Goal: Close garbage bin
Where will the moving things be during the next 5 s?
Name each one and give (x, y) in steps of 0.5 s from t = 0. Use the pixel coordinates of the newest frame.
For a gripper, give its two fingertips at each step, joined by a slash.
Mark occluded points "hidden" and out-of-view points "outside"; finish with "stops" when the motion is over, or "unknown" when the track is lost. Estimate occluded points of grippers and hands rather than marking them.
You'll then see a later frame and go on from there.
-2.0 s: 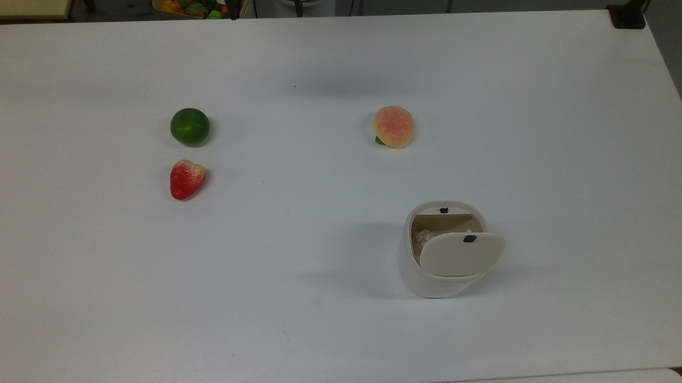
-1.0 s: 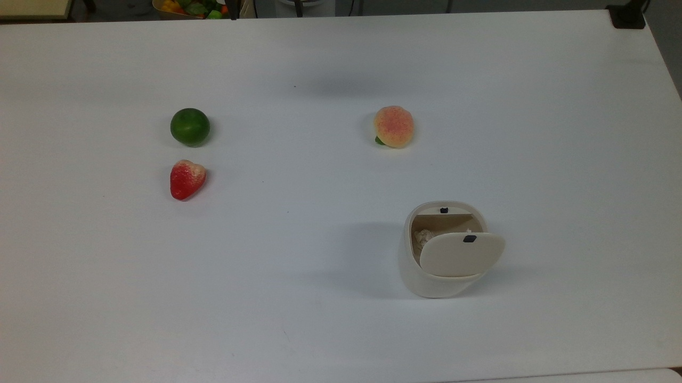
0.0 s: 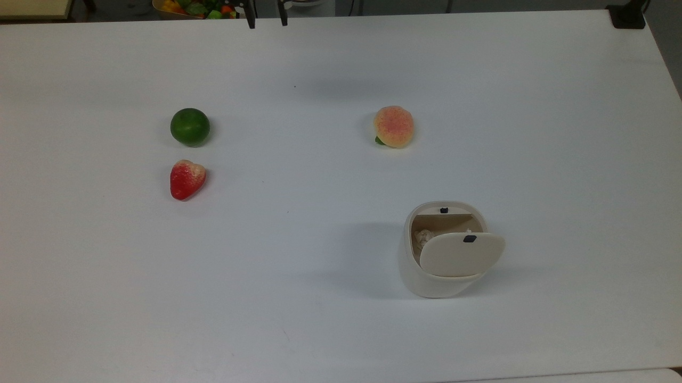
gripper: (253, 25)/(284, 22) (268, 27)/(272, 26) (286, 49)/(286, 49) (332, 90)/(332, 90) (377, 140)/(377, 140) (406, 184)/(408, 184) (437, 213)/(439, 213) (439, 233)/(440, 233) (437, 240)/(438, 240) stops

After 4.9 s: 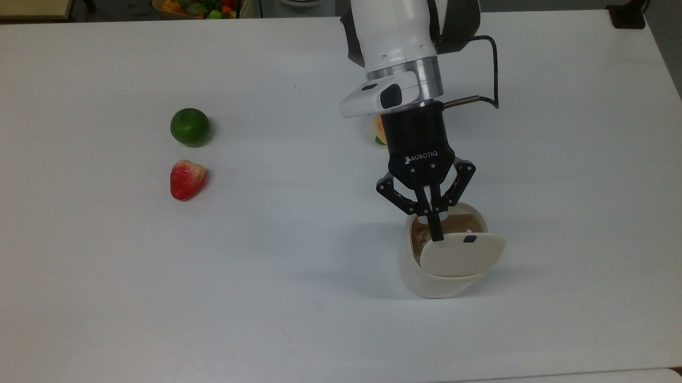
white garbage bin lid: (461, 254) (461, 254) (461, 251) (459, 247) (453, 240) (449, 239) (446, 238) stops
gripper: (437, 241)/(438, 240) (448, 239)/(449, 238) (449, 249)/(450, 248) (447, 250)/(448, 250) (445, 242)/(446, 242) (447, 227)/(448, 227) (436, 222)/(437, 222) stops

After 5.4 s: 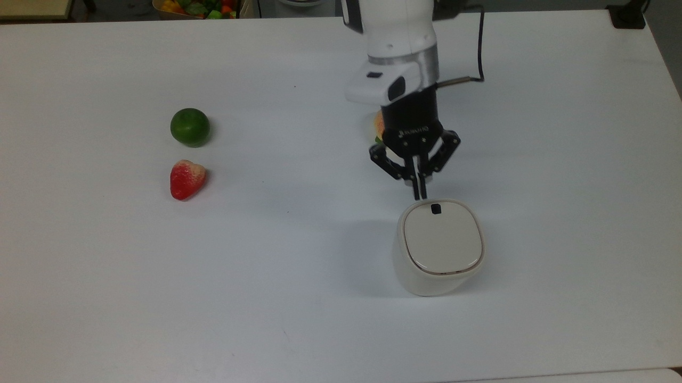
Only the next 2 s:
gripper: (419, 199)/(423, 198) (375, 124)/(394, 122) (313, 36)/(372, 34) outside (259, 14)/(318, 17)

